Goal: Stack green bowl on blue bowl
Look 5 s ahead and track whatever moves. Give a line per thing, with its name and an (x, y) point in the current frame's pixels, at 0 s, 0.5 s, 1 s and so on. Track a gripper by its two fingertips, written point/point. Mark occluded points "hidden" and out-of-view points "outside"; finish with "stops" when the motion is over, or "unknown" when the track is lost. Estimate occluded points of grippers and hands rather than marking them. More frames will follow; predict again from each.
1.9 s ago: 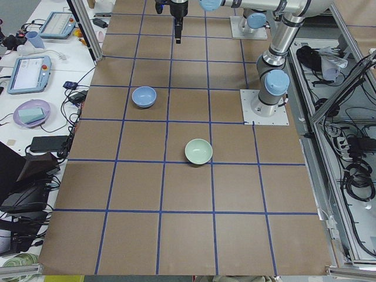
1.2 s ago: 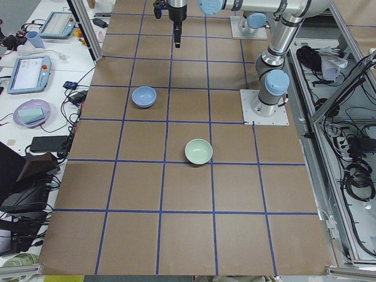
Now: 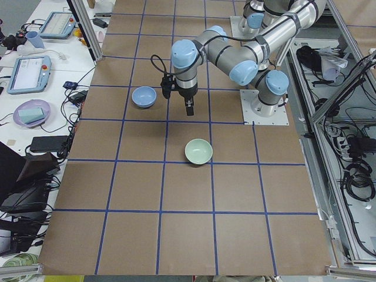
green bowl: (199, 152) (199, 152) (199, 152) (199, 152) (199, 152) (199, 152) (199, 152) (199, 150) (198, 149) (195, 147) (183, 132)
robot's left gripper: (191, 115)/(189, 98) (199, 147)/(198, 129) (199, 163)/(199, 145) (198, 170)/(199, 152) (198, 172)/(198, 155) (198, 172)/(199, 155) (199, 169)/(199, 158) (200, 164)/(200, 161) (200, 163)/(200, 160) (196, 163)/(197, 161) (186, 154)/(186, 153)

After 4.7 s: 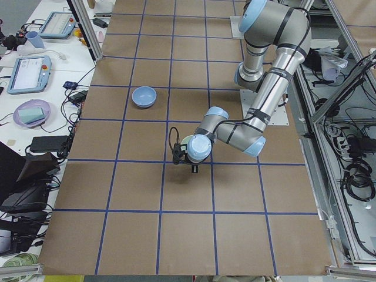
green bowl: (194, 147) (177, 125) (160, 103) (149, 90) (144, 86) (142, 88) (142, 94) stops
robot's left gripper: (195, 162)/(195, 160) (177, 146)/(178, 144) (158, 118)/(158, 116) (149, 99)/(149, 98) (144, 96)/(143, 95) (141, 100)/(141, 98) (141, 101)/(141, 100) (142, 101)/(142, 100) (142, 105)/(141, 95) (141, 100)/(140, 85) (145, 77)/(145, 63)

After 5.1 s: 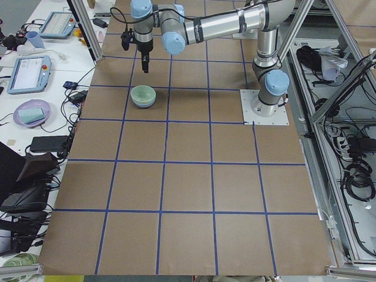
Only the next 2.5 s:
robot's left gripper: (146, 73)/(147, 60) (162, 51)/(163, 39) (177, 41)/(177, 29) stops

